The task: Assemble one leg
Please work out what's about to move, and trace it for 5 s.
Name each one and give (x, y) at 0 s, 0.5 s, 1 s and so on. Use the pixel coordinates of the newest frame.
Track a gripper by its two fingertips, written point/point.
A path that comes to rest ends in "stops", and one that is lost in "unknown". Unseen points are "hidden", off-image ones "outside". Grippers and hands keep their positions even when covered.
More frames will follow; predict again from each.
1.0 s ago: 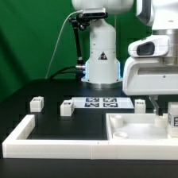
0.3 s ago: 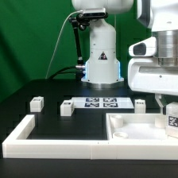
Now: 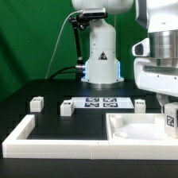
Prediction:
gripper: (170, 115)/outside (173, 114)/(176, 119) (174, 114)/(176, 120) (168, 112)/outside (162, 113)/outside (162, 114)/outside (169, 114)/outside (173, 114)/outside (176, 114)/(176, 117) outside/(176, 119) (173, 111)/outside

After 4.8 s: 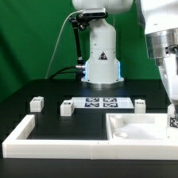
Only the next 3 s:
gripper: (176, 111)/outside (170, 111)/outside (164, 112)/outside (171, 113)/outside (167, 113)/outside (174, 112)/(176, 115) (174, 112)/(171, 116)

